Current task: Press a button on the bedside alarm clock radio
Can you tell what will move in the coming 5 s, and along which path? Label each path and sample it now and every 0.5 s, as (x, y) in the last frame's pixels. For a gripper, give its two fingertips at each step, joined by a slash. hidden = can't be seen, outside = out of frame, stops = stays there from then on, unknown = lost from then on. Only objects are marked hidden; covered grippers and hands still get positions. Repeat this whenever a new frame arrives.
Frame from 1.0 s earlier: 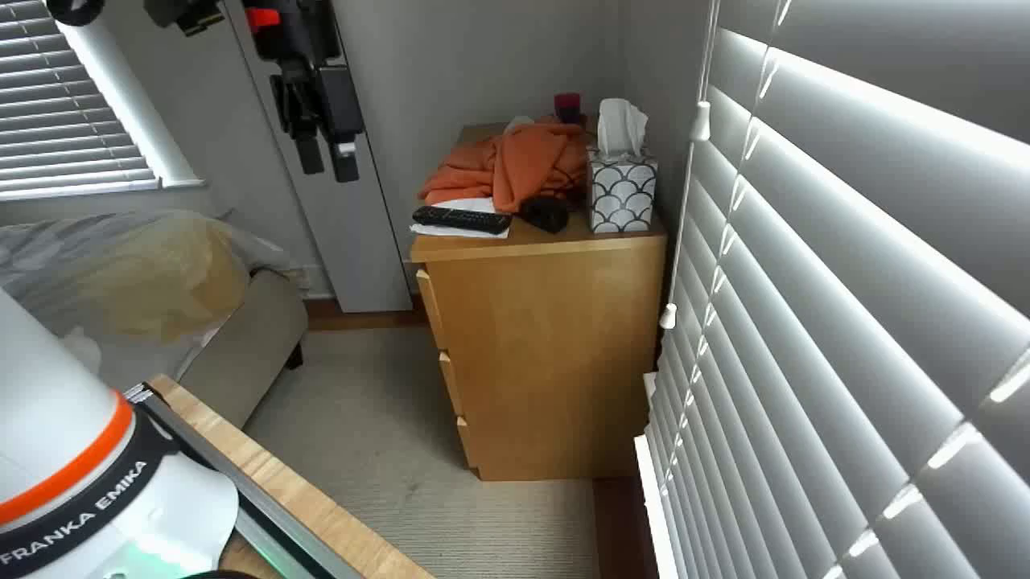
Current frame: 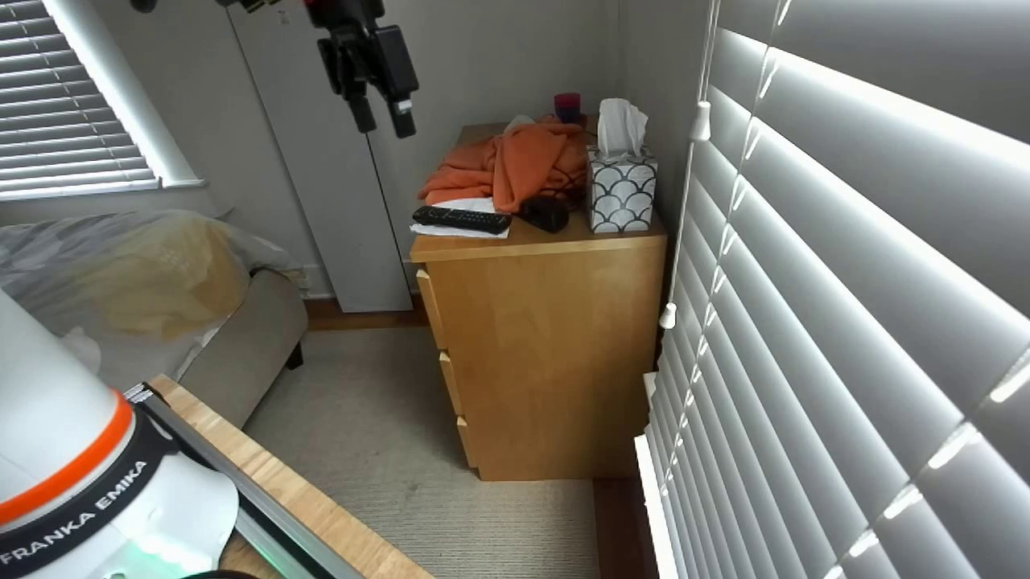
gripper: (406, 138)/(370, 134) (492, 121)/(449, 119) (522, 140)/(481, 137) (534, 150)/(494, 148) (540, 145)/(500, 142) (541, 156)/(524, 153) (545, 169)/(545, 169) (549, 172)/(549, 172) (553, 183)/(553, 183) (555, 192)/(554, 192) (557, 195)/(557, 194)

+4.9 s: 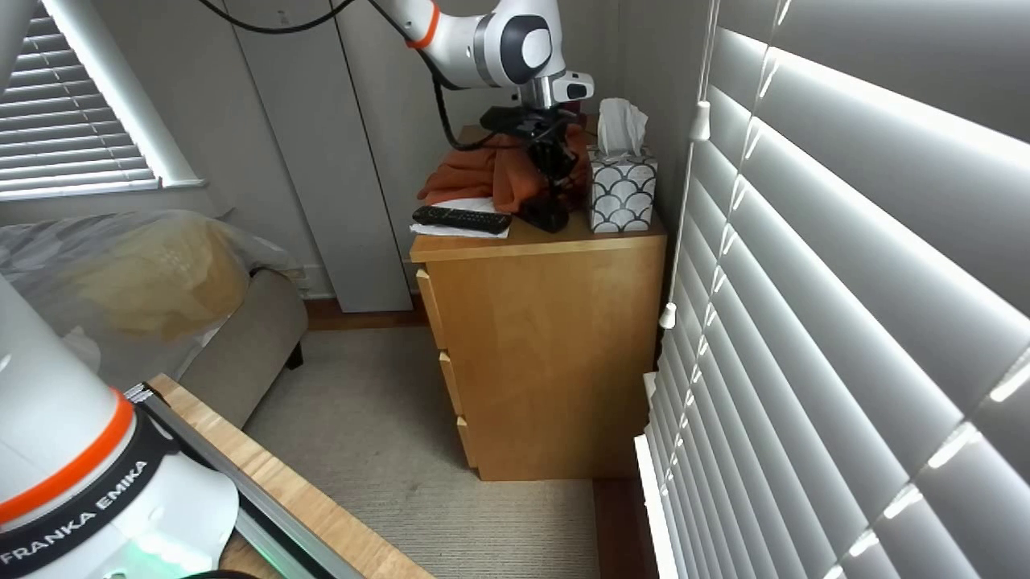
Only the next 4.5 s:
gripper: (557, 194)/(557, 194) (557, 193)/(556, 192) (554, 194)/(554, 194) (557, 196)/(557, 196) (565, 200)/(564, 200) (566, 200)/(566, 200) (553, 195)/(553, 195) (547, 189)/(539, 188) (537, 144)/(505, 144) (536, 120)/(493, 123)

